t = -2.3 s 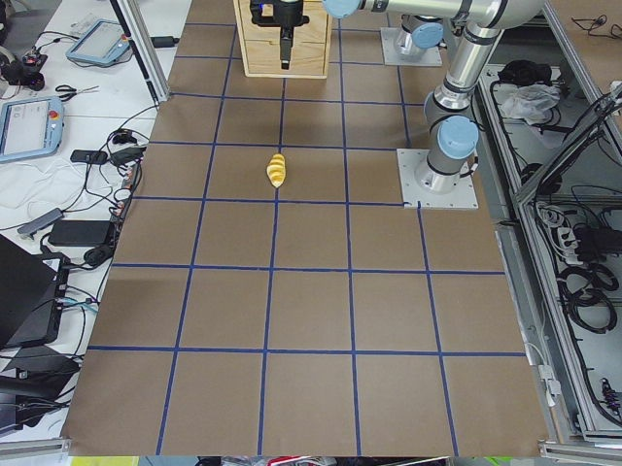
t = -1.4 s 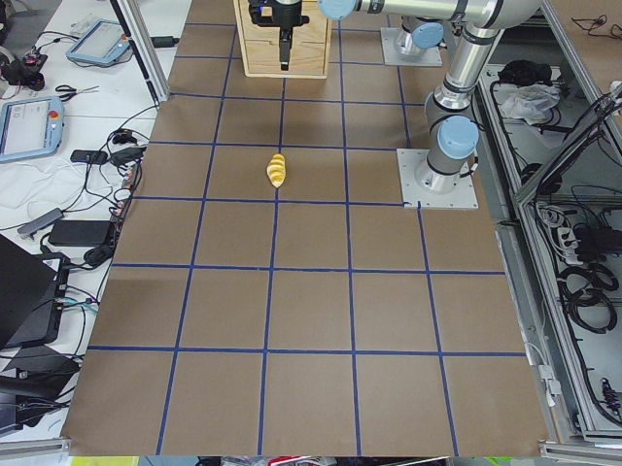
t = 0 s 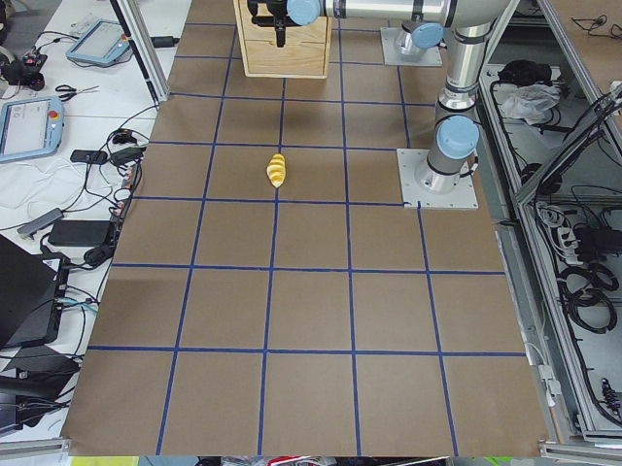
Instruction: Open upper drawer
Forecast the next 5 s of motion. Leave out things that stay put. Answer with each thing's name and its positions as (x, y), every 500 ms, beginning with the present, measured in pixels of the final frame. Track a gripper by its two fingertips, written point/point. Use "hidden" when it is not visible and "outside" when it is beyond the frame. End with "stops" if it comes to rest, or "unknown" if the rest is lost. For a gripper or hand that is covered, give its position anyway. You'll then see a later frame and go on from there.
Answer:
robot's left gripper: (280, 47)/(278, 23) (284, 41)/(279, 17) (285, 43)/(280, 18) (286, 46)/(280, 22) (286, 43)/(280, 19) (286, 45)/(281, 21) (286, 47)/(282, 23) (283, 51)/(281, 27) (283, 52)/(282, 29) (282, 56)/(283, 34) (280, 63)/(281, 40)

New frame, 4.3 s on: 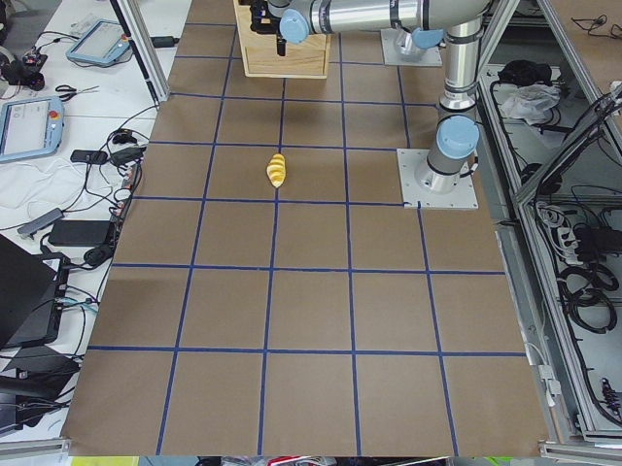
wooden upper drawer with black handle: (283, 25) (282, 30) (282, 35) (282, 36) (282, 36) (282, 36) (282, 36) (282, 36) (282, 36) (281, 41) (281, 45)
robot's left gripper: (283, 55)/(284, 32) (280, 61)/(281, 38) (280, 68)/(281, 45) (280, 69)/(281, 46) (281, 66)/(280, 42) (283, 67)/(282, 43) (283, 68)/(283, 44) (283, 68)/(283, 44) (283, 69)/(284, 45) (282, 73)/(285, 50) (281, 83)/(284, 60)

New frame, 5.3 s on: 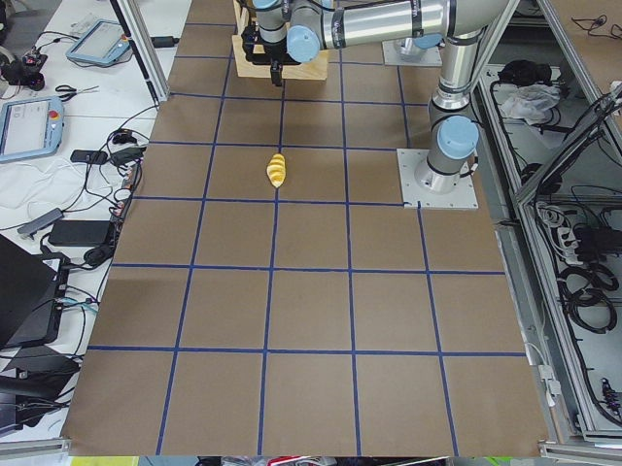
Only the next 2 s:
robot's left gripper: (280, 86)/(282, 63) (281, 79)/(283, 56) (286, 73)/(289, 52) stops

